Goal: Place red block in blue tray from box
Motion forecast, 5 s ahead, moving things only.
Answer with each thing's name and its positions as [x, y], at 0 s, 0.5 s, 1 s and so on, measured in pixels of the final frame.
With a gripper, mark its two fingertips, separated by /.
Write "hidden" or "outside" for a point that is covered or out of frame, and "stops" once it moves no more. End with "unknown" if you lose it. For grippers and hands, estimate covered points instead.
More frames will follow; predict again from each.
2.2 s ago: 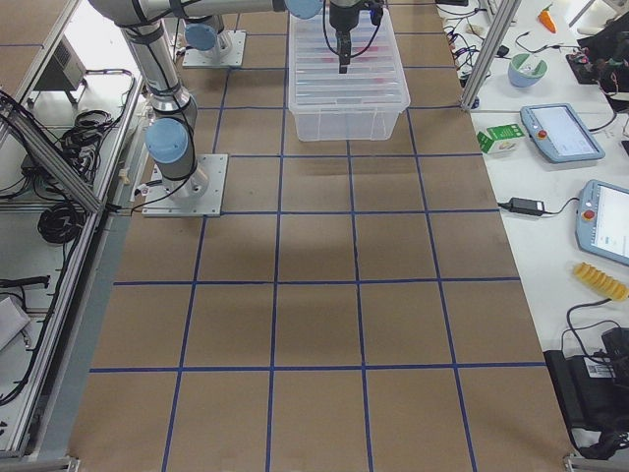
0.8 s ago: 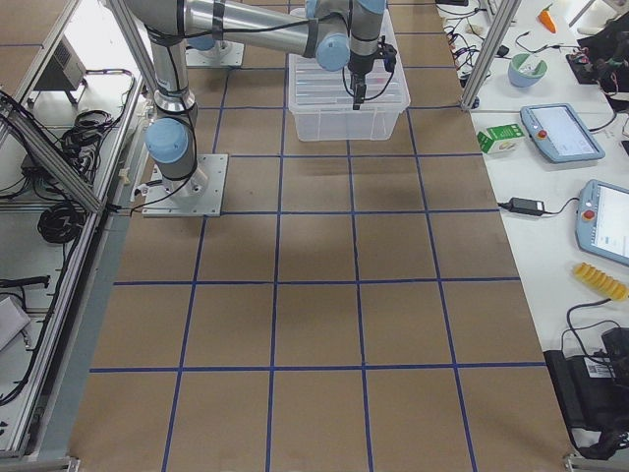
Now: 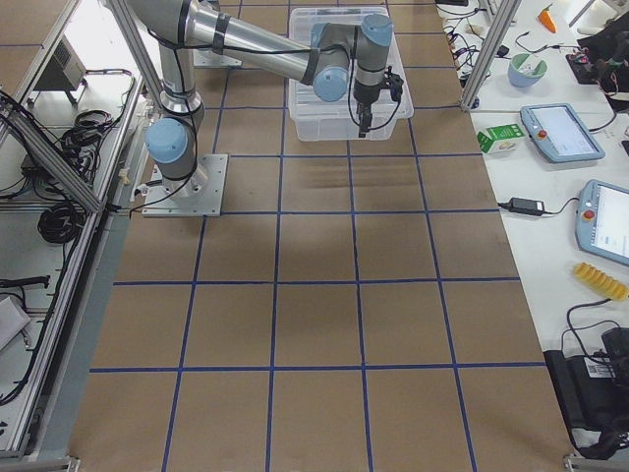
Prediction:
clear ribbed plastic lid: [348, 64] [348, 73] [349, 82] [349, 90] stops
black robot gripper: [362, 137]/[365, 129] [362, 148]/[366, 140] [363, 158]/[367, 151] [363, 168]/[367, 160] [363, 171]/[367, 163] [357, 148]/[361, 141] [351, 119]/[353, 111] [344, 89]/[345, 82] [342, 79]/[343, 72] stops

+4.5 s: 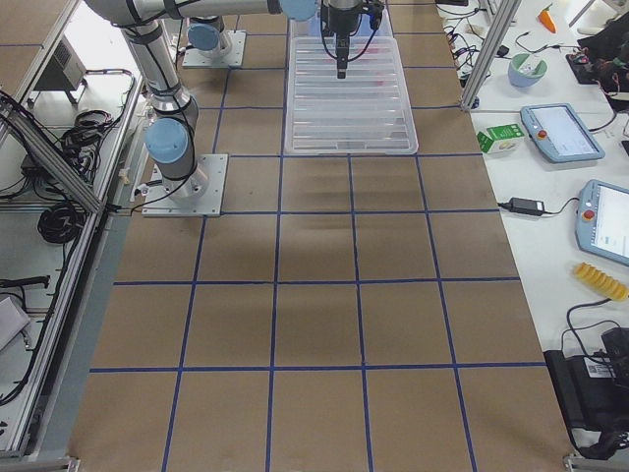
black robot gripper: [341, 78]/[342, 71] [341, 78]/[342, 71] [340, 78]/[341, 71] [340, 78]/[341, 71] [340, 78]/[341, 71] [340, 78]/[341, 71] [340, 78]/[341, 71] [340, 84]/[342, 77] [341, 108]/[344, 101] [342, 132]/[347, 125] [342, 156]/[348, 148]

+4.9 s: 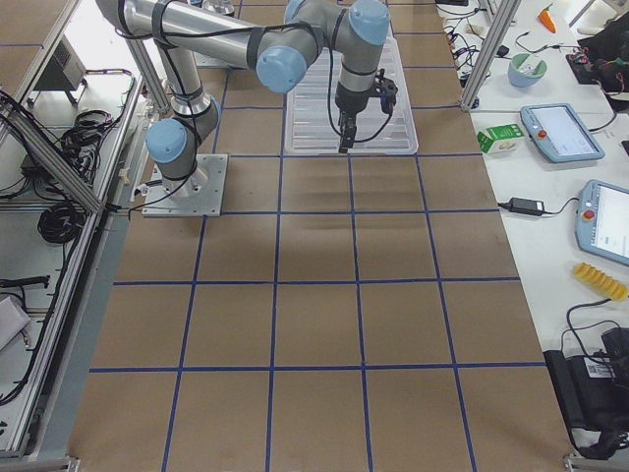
clear ribbed plastic lid: [349, 94] [349, 94] [349, 93] [350, 87] [350, 80] [348, 70] [347, 60] stops
black robot gripper: [343, 152]/[349, 145] [340, 171]/[347, 164] [338, 182]/[345, 175] [339, 175]/[345, 168] [340, 165]/[345, 159] [341, 151]/[346, 145] [343, 137]/[347, 130] [349, 107]/[350, 100] [353, 85]/[353, 77] [353, 80]/[353, 72] [353, 74]/[353, 67]

